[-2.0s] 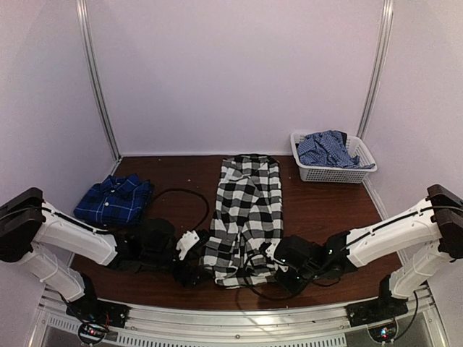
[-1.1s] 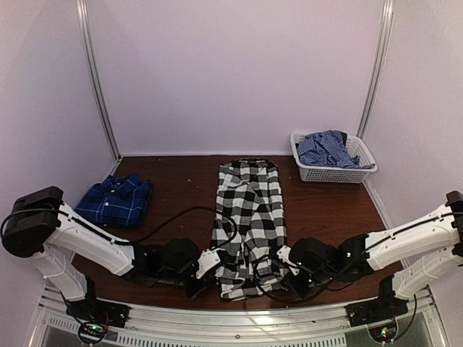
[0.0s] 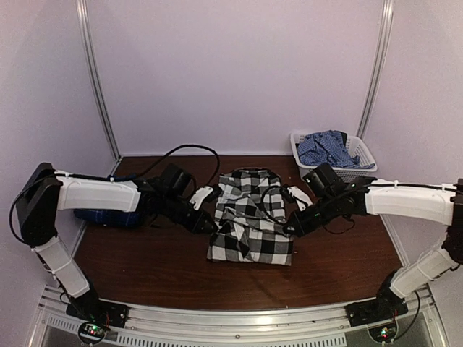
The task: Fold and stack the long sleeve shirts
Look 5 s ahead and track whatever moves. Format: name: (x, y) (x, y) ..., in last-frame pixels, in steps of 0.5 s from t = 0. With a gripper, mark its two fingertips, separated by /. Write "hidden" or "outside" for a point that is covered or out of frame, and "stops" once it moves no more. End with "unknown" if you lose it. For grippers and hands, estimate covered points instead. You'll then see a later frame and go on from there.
left gripper: (220, 229)/(218, 231) (221, 221)/(219, 223) (221, 216)/(218, 219) (217, 206)/(214, 210) (233, 214)/(231, 218) (241, 206)/(239, 210) (233, 201)/(228, 208) (227, 225)/(224, 231) (222, 228)/(218, 232) (217, 229)/(214, 233) (219, 234)/(216, 237)
right gripper: (284, 228)/(286, 231) (281, 214)/(283, 217) (279, 206)/(282, 209) (279, 204)/(282, 208) (267, 212)/(269, 216) (265, 206)/(268, 210) (272, 207)/(275, 212) (273, 225)/(277, 230) (273, 233)/(278, 240) (272, 242)/(278, 250) (270, 253)/(275, 259)

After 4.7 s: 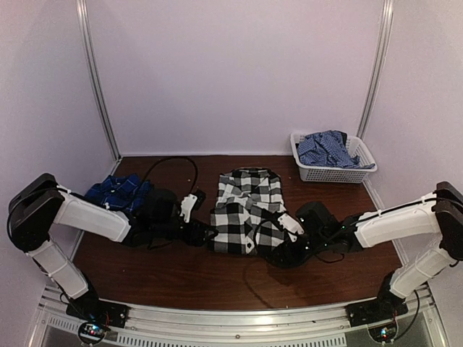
black and white checkered shirt: (250, 213) (250, 213) (250, 216) (254, 223) (258, 230) (261, 236) (261, 240) (261, 242) (259, 241) (257, 241) (254, 244)
left gripper: (218, 232)/(216, 236) (219, 235)/(216, 239) (219, 248)/(216, 252) (221, 257)/(218, 261) (222, 265)/(219, 269) (225, 272)/(222, 277) (226, 277)/(223, 281) (227, 272)/(224, 276) (229, 268)/(226, 272) (228, 269)/(225, 272) (222, 273)/(219, 277)
right gripper: (269, 254)/(274, 260) (271, 252)/(276, 258) (274, 255)/(278, 260) (276, 262)/(280, 267) (278, 269)/(282, 273) (281, 275)/(284, 279) (286, 278)/(290, 282) (288, 278)/(292, 283) (279, 285)/(286, 292) (278, 289)/(291, 301) (286, 290)/(302, 303)

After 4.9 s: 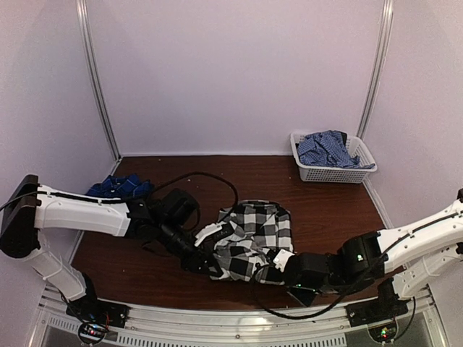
black and white checkered shirt: (254, 243) (251, 251) (250, 255) (249, 250) (247, 242) (247, 235) stops
left gripper: (222, 273)/(219, 277) (219, 273)/(216, 277) (220, 261)/(217, 265) (223, 235)/(220, 238) (223, 219)/(221, 222) (226, 212)/(222, 215) (226, 211)/(223, 214) (222, 200)/(220, 203) (235, 208)/(233, 211) (249, 224)/(247, 228) (252, 220)/(249, 224)
right gripper: (287, 291)/(303, 305) (282, 281)/(291, 290) (279, 267)/(282, 271) (278, 245)/(281, 248) (277, 226)/(279, 229) (278, 217)/(281, 220) (283, 216)/(285, 219) (286, 206)/(289, 210) (275, 214)/(277, 218) (264, 234)/(267, 238) (265, 227)/(267, 231)

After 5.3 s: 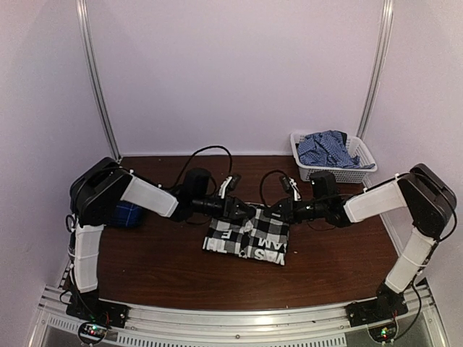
black and white checkered shirt: (247, 233) (247, 233) (247, 233) (248, 233) (248, 232) (248, 232) (244, 233) (249, 231) (276, 214) (312, 191) (287, 221)
left gripper: (256, 211)/(253, 215) (255, 214)/(252, 218) (248, 207)/(245, 211) (250, 224)/(245, 231) (252, 240)/(246, 250) (252, 242)/(246, 251) (246, 248)/(241, 253) (240, 244)/(236, 249) (224, 221)/(219, 226) (191, 198)/(188, 202) (183, 199)/(180, 202)
right gripper: (263, 211)/(266, 215) (271, 223)/(274, 227) (276, 210)/(280, 214) (269, 205)/(275, 212) (261, 201)/(271, 209) (257, 207)/(267, 213) (253, 220)/(258, 221) (259, 220)/(264, 221) (289, 199)/(294, 202) (304, 188)/(308, 191) (268, 234)/(271, 237)

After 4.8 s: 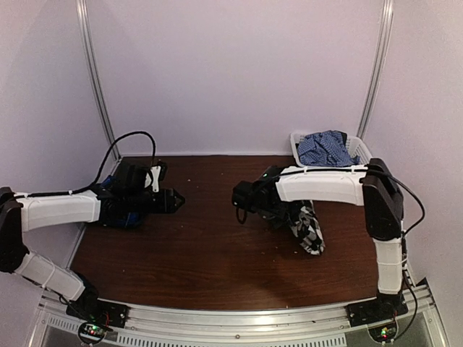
black and white checkered shirt: (295, 213) (268, 238) (268, 239) (268, 239) (268, 239) (268, 239) (268, 239) (268, 239) (266, 240) (253, 244) (240, 249)
folded blue plaid shirt: (114, 201) (114, 201) (114, 201) (114, 201) (114, 201) (114, 201) (118, 201) (143, 202) (169, 201) stops
left gripper: (185, 200)/(182, 203) (178, 197)/(176, 201) (173, 195)/(171, 200) (174, 197)/(171, 200) (174, 199)/(172, 202) (165, 199)/(163, 203) (153, 197)/(151, 203) (183, 201)/(180, 205) (210, 200)/(207, 204) (198, 182)/(194, 188) (180, 195)/(177, 200)
right gripper: (276, 220)/(280, 223) (250, 262)/(252, 266) (255, 257)/(260, 260) (247, 237)/(253, 245) (242, 246)/(248, 253) (245, 233)/(252, 240) (253, 222)/(257, 229) (271, 220)/(276, 230) (284, 242)/(289, 251) (264, 271)/(269, 281) (230, 280)/(238, 289)

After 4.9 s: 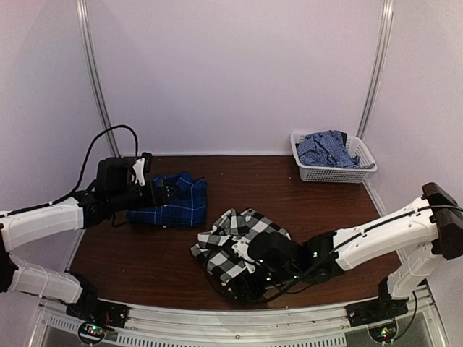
black and white checkered shirt: (240, 249) (240, 249) (242, 251) (244, 253) (244, 255) (243, 255) (242, 255) (235, 240) (219, 207) (191, 186) (170, 192)
left gripper: (179, 188)/(176, 194) (188, 247)/(184, 252) (196, 246)/(193, 251) (204, 244)/(202, 249) (208, 246)/(206, 252) (209, 252)/(207, 257) (210, 254)/(208, 259) (204, 238)/(201, 242) (187, 202)/(185, 206) (161, 181)/(158, 185) (143, 186)/(140, 191)
right gripper: (227, 288)/(236, 299) (254, 215)/(258, 220) (260, 227)/(264, 233) (266, 241)/(270, 247) (269, 247)/(273, 253) (269, 248)/(273, 253) (268, 251)/(272, 256) (261, 237)/(264, 242) (246, 205)/(250, 209) (217, 183)/(220, 187) (194, 188)/(197, 193)

